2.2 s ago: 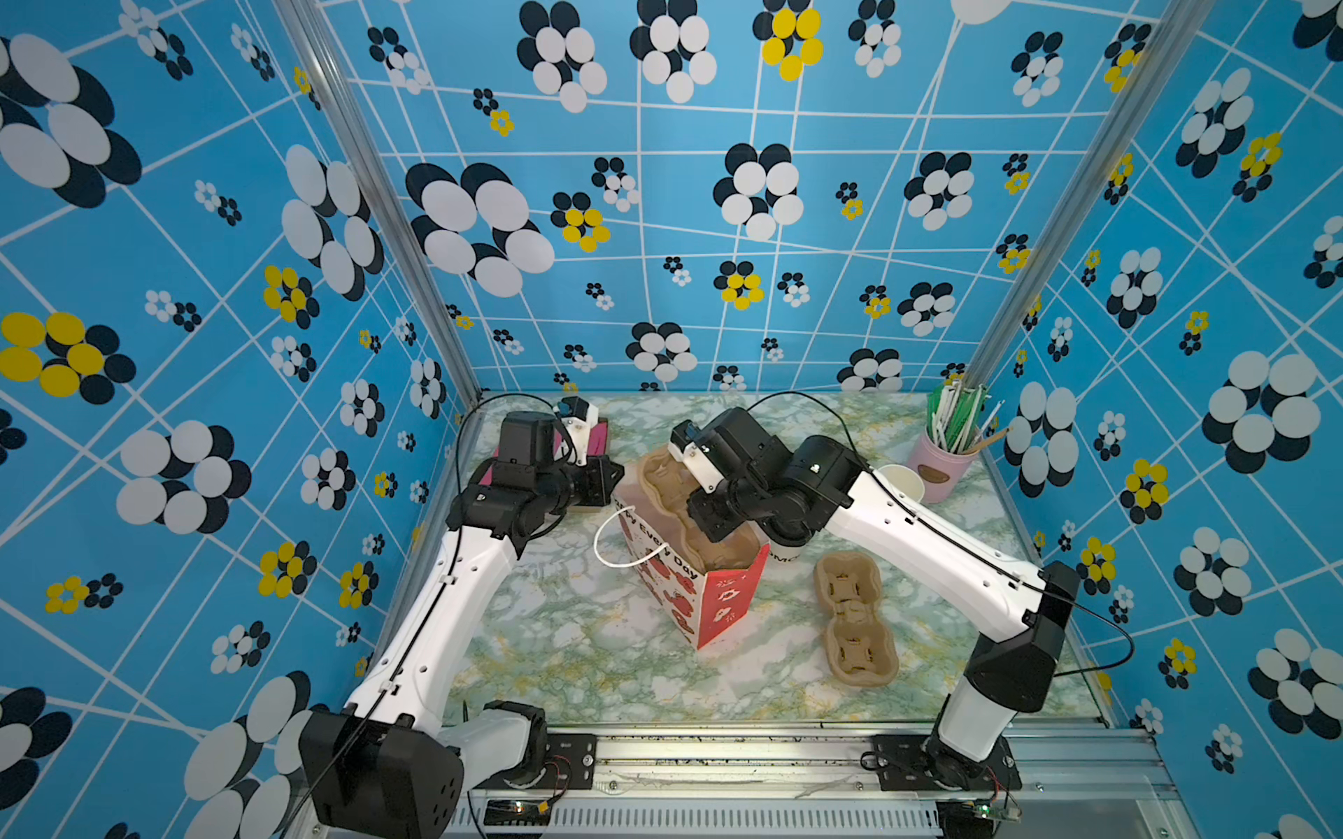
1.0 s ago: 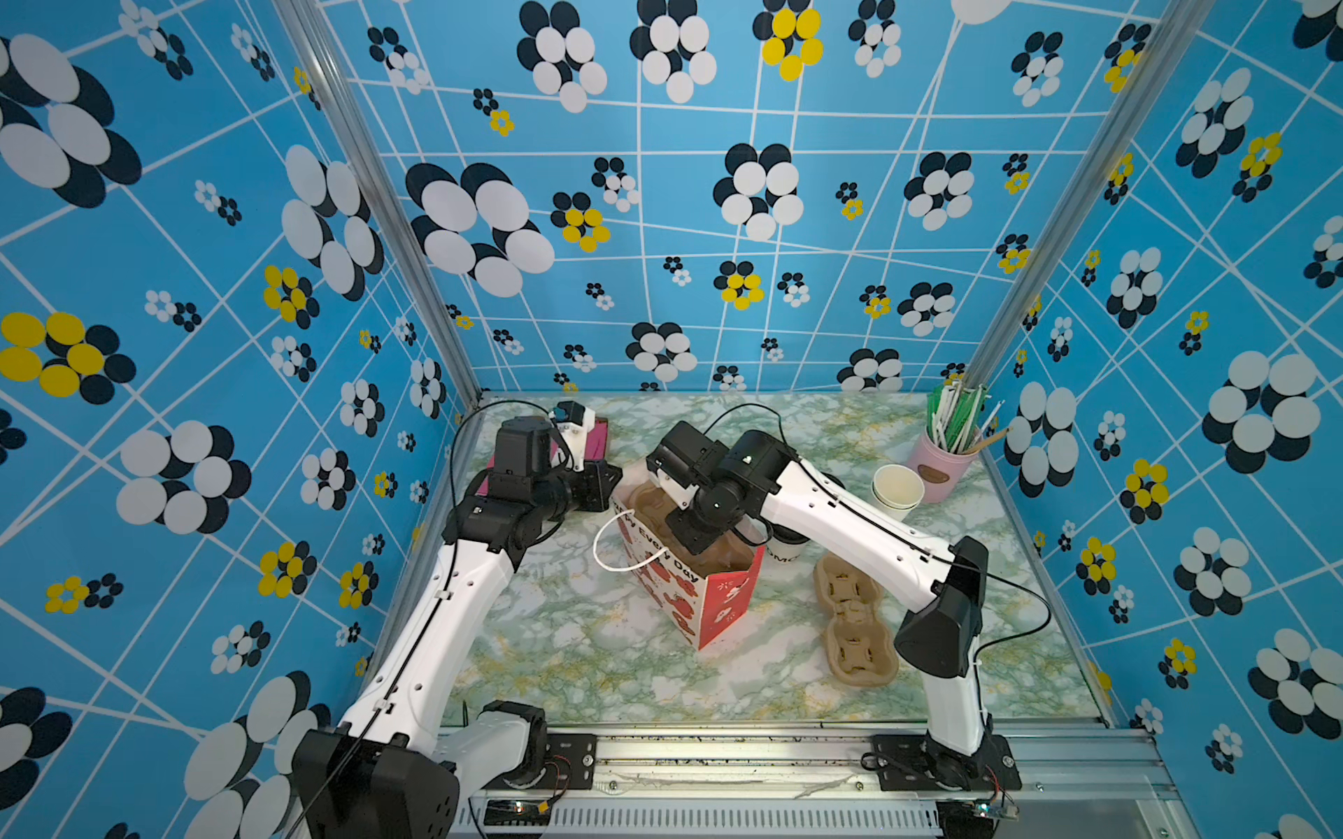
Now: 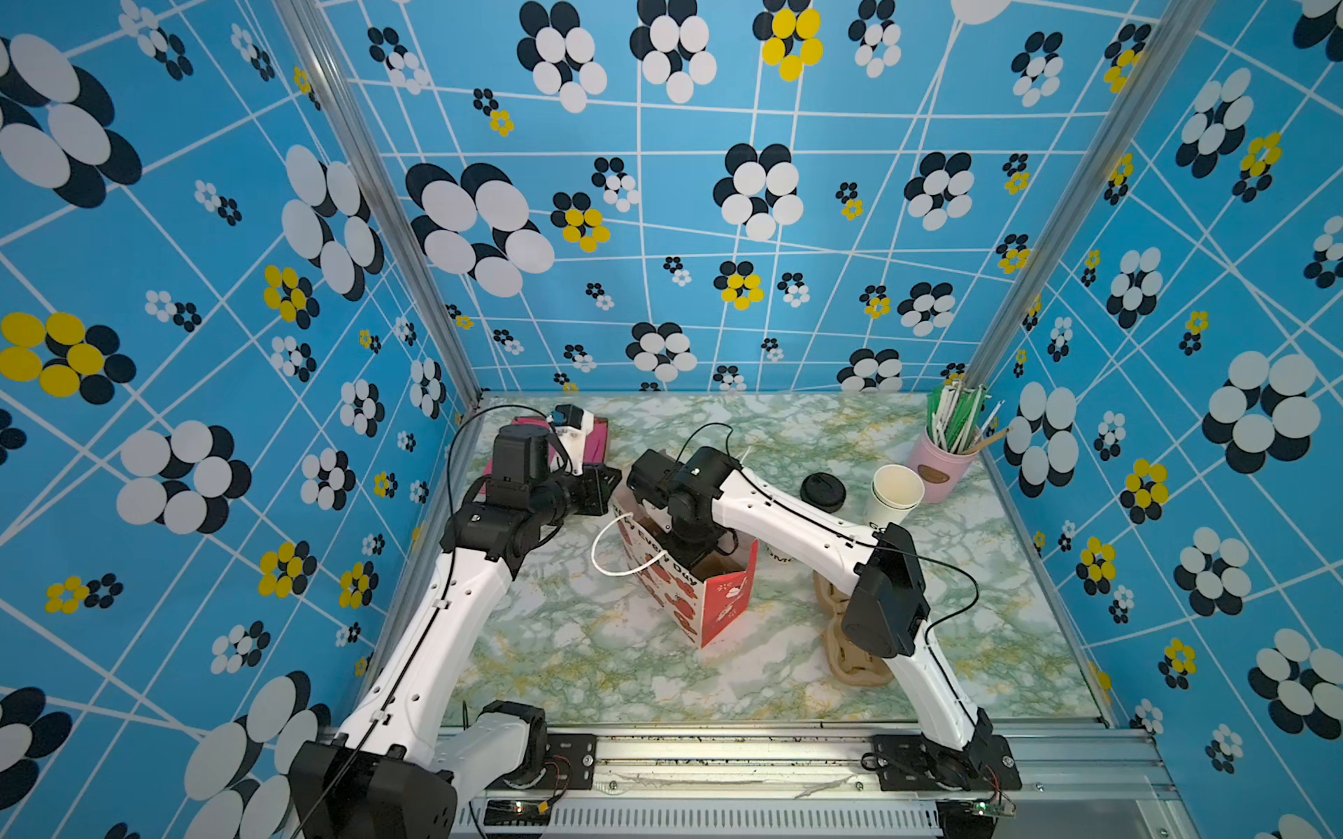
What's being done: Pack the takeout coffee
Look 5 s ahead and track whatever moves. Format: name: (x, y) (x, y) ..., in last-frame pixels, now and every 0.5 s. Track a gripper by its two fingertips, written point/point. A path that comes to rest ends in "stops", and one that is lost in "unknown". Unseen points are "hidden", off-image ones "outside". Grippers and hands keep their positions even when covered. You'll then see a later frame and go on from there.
brown pulp cup carrier: (686, 554) (684, 559) (683, 562) (682, 564) (677, 569) (671, 573) stops
robot's left gripper: (616, 474)/(620, 474) (616, 475)/(621, 475) (617, 475)/(620, 475) (617, 475)/(618, 475) (605, 485)/(605, 485) (601, 495)/(602, 495) (602, 494)/(603, 494) (602, 495)/(603, 495) (597, 500)/(598, 500) stops
robot's right gripper: (682, 563)/(690, 556) (683, 572)/(690, 565) (684, 581)/(692, 574) (682, 580)/(689, 573) (672, 590)/(679, 583) (669, 602)/(676, 595) (668, 605)/(676, 596) (659, 608)/(676, 591) (649, 579)/(671, 555) (639, 544)/(668, 514) (654, 508)/(693, 466)

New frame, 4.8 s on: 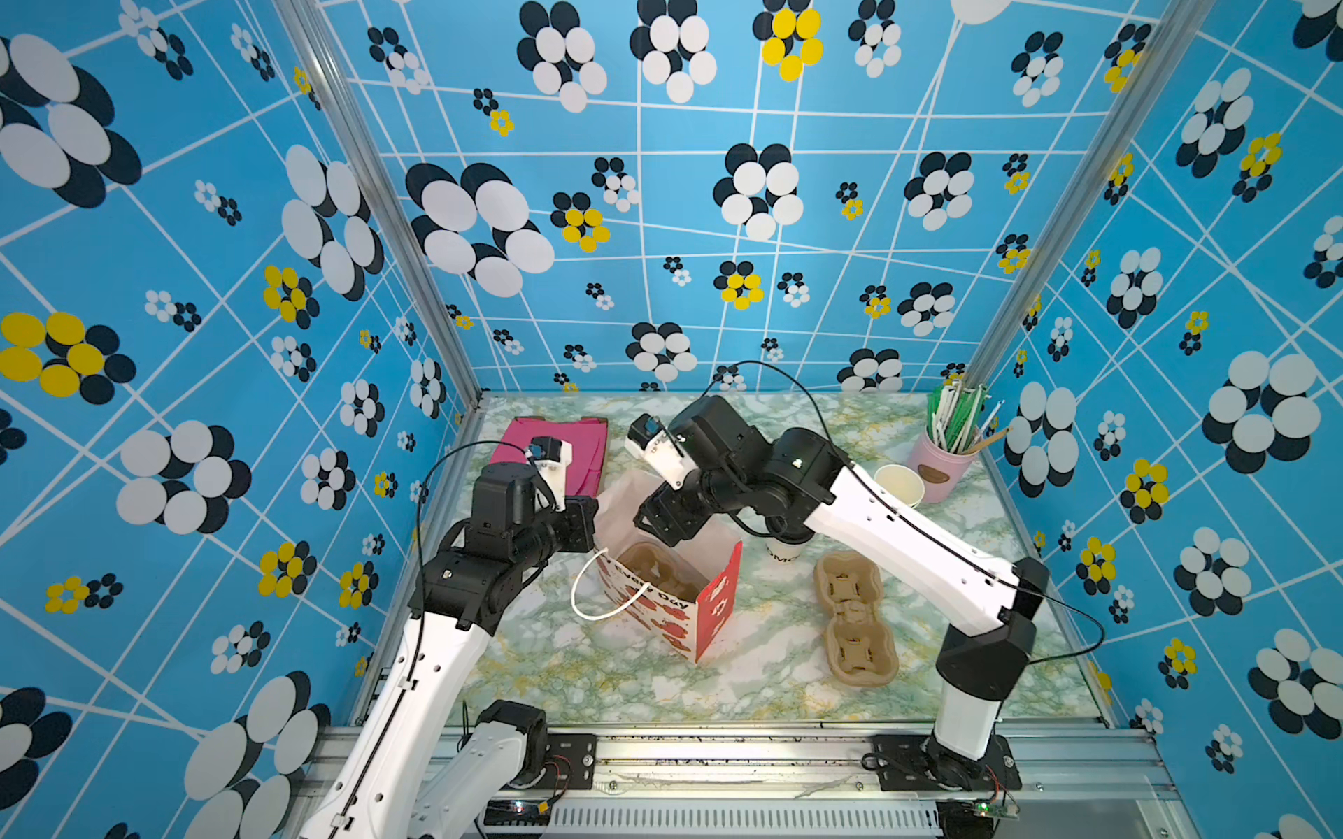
white coffee cup with black lid: (789, 529) (789, 529) (789, 529) (789, 529) (789, 529) (789, 529) (789, 529) (789, 529) (790, 509) (791, 484) (772, 463)
robot's right gripper: (638, 522)/(669, 489) (711, 469)/(757, 430) (789, 471)/(843, 458) (777, 498)/(823, 490) (774, 514)/(817, 507) (774, 518)/(817, 508) (779, 523)/(816, 514) (777, 523)/(814, 513) (779, 523)/(813, 513) (784, 493)/(819, 483) (779, 460)/(813, 446)

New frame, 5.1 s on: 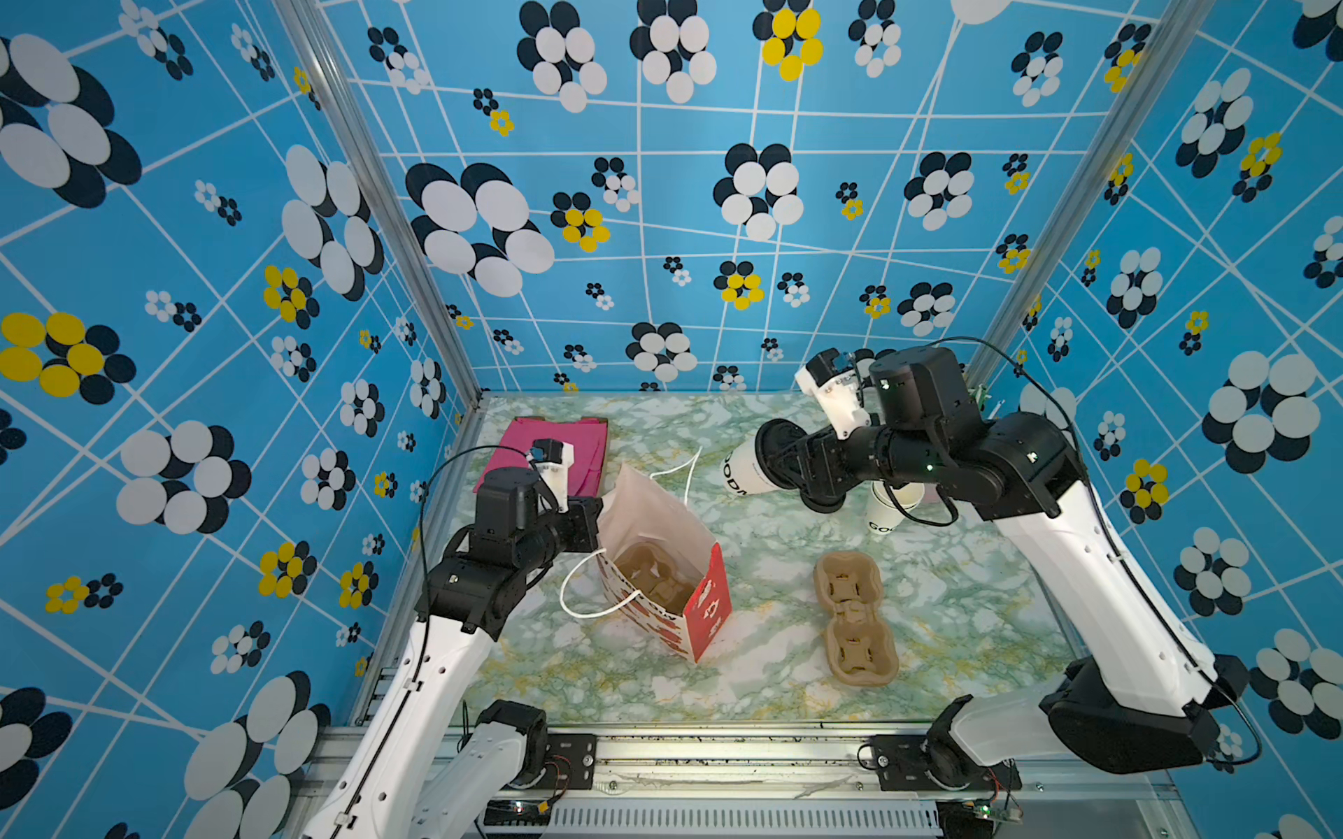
white coffee cup with black lid: (766, 459) (690, 497) (657, 541) (662, 556) (667, 567) (677, 579) (681, 585) stops
robot's right gripper: (772, 462)/(806, 446) (706, 502)/(733, 472) (657, 547)/(684, 512) (654, 557)/(681, 523) (658, 569)/(684, 535) (672, 584)/(695, 550) (680, 587)/(703, 553) (678, 593)/(700, 560) (679, 596)/(699, 563) (676, 596)/(699, 560) (649, 576)/(684, 528)

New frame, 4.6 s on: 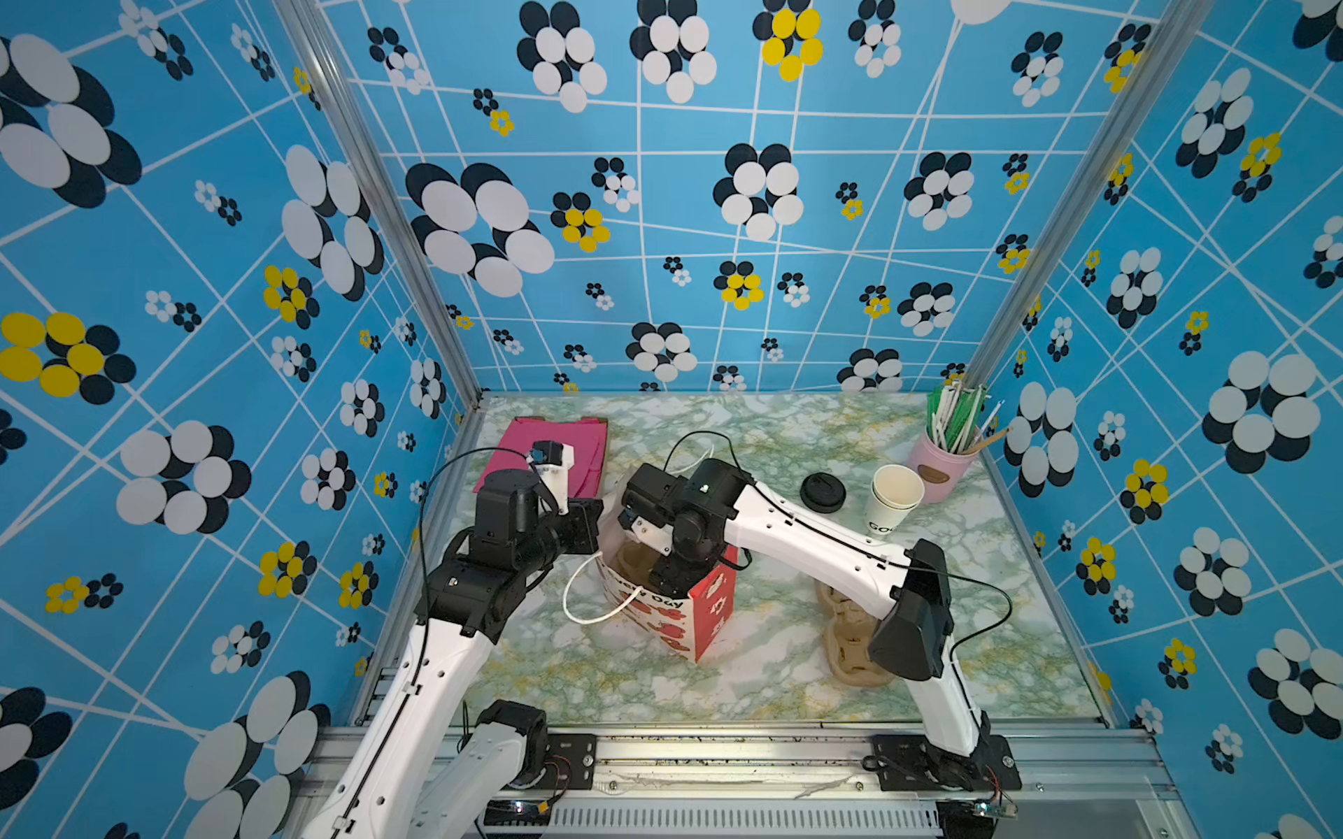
robot's left gripper: (601, 505)/(602, 505) (606, 507)/(606, 507) (605, 507)/(606, 507) (598, 509)/(618, 509) (583, 501)/(619, 501) (575, 503)/(618, 505) stops
robot's right gripper: (672, 595)/(697, 557) (646, 571)/(681, 523) (655, 532)/(695, 480) (755, 469)/(809, 431) (879, 423)/(939, 422) (905, 433)/(937, 432) (916, 407)/(938, 405) (916, 411)/(931, 408) (920, 411)/(940, 406) (926, 407)/(948, 402) (946, 400)/(970, 395)

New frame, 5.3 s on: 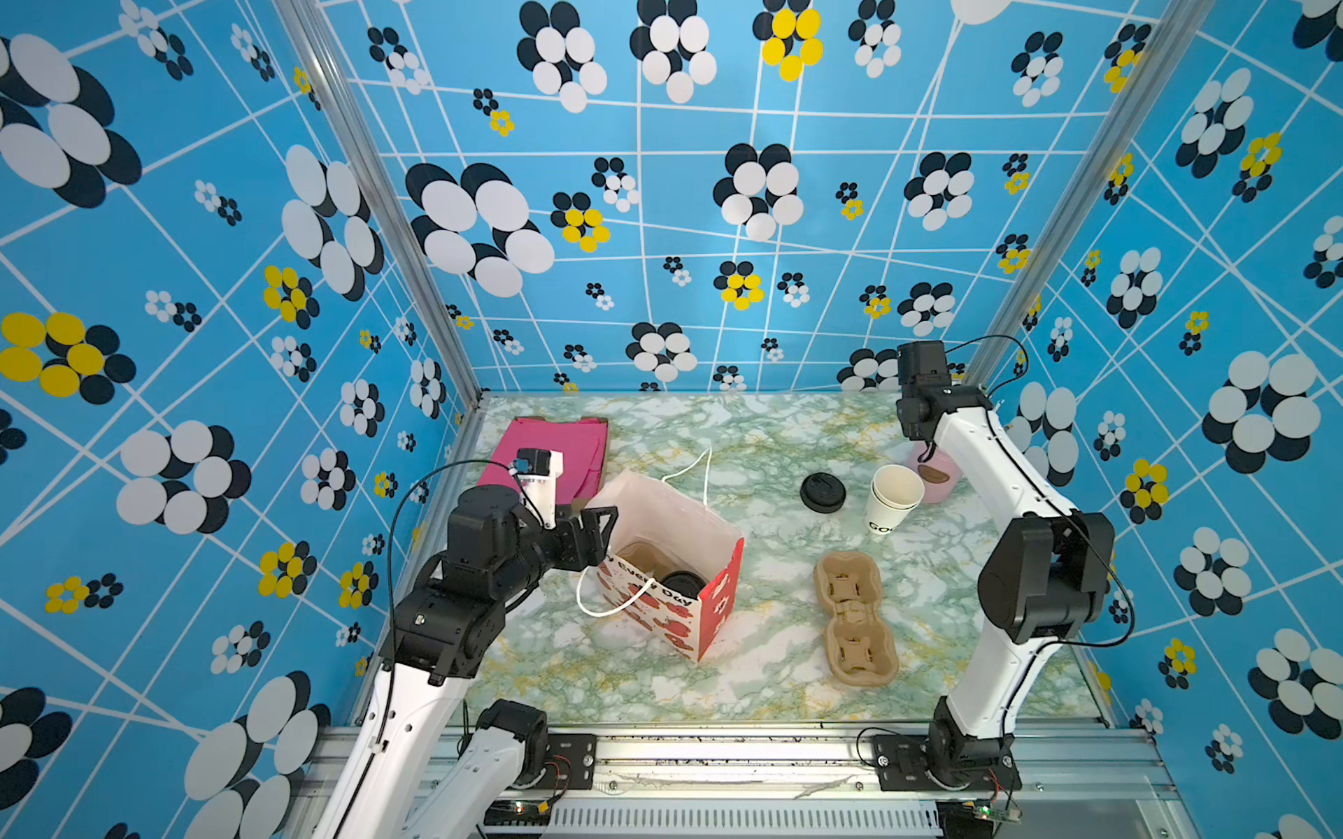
white wrapped straw: hidden hidden hidden (938, 422) (896, 414) (827, 401) (758, 388) (691, 458) (691, 505) (676, 542) (669, 562)
robot's right gripper: (932, 414)/(957, 408) (932, 416)/(948, 413) (944, 415)/(945, 414) (953, 410)/(954, 410) (999, 365)/(1001, 365) (963, 332)/(965, 332) (811, 352)/(813, 352) (739, 411)/(740, 410) (722, 454)/(723, 453) (688, 496)/(689, 495) (664, 530)/(667, 526)

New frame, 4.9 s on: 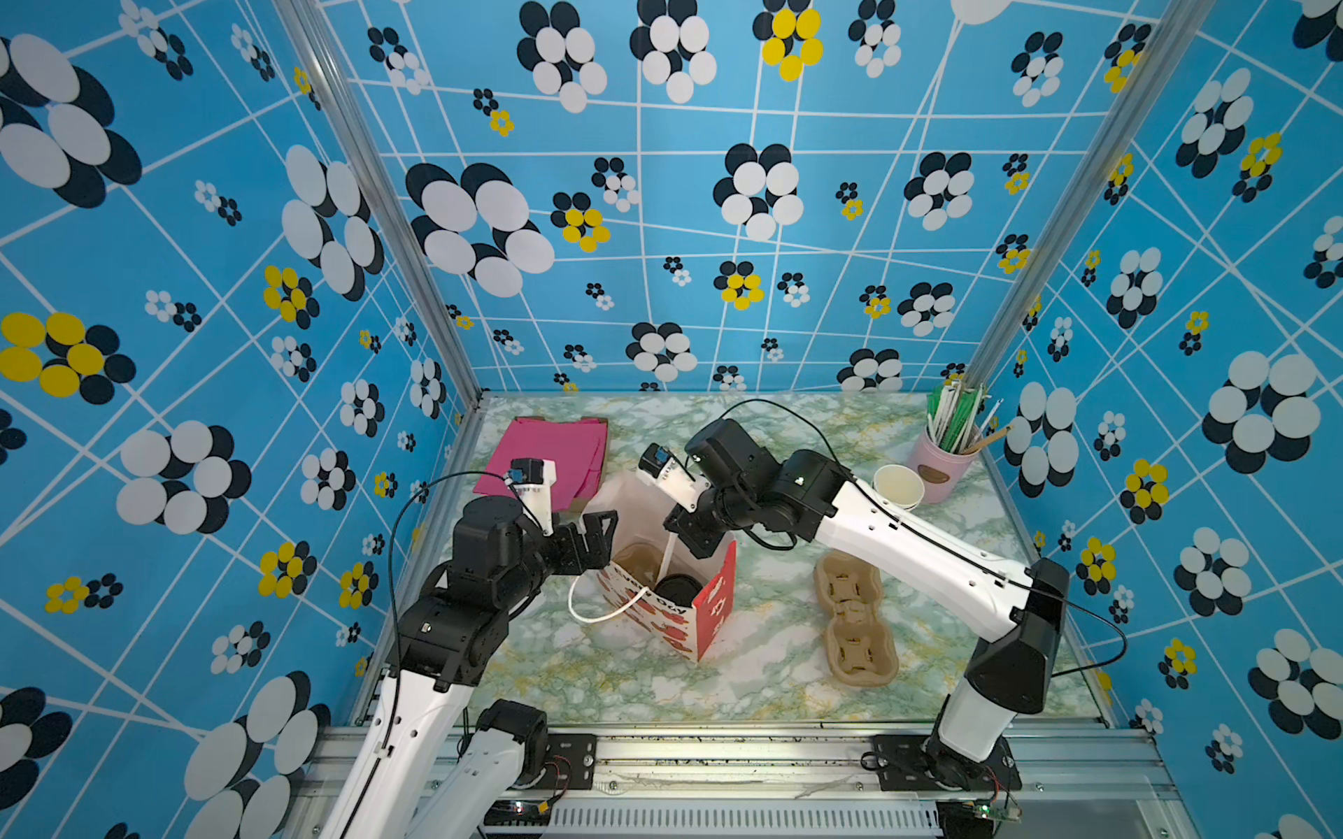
robot's left gripper: (561, 517)/(616, 516) (557, 520)/(611, 517) (548, 520)/(602, 512) (511, 517)/(546, 483) (529, 531)/(538, 493) (554, 524)/(556, 490) (561, 505)/(562, 491) (558, 496)/(558, 495) (523, 483)/(524, 482) (529, 487)/(530, 486) (553, 468)/(554, 467)
robot's right gripper: (667, 526)/(668, 525) (655, 538)/(671, 515) (662, 502)/(692, 461) (682, 502)/(717, 457) (706, 499)/(748, 451) stops

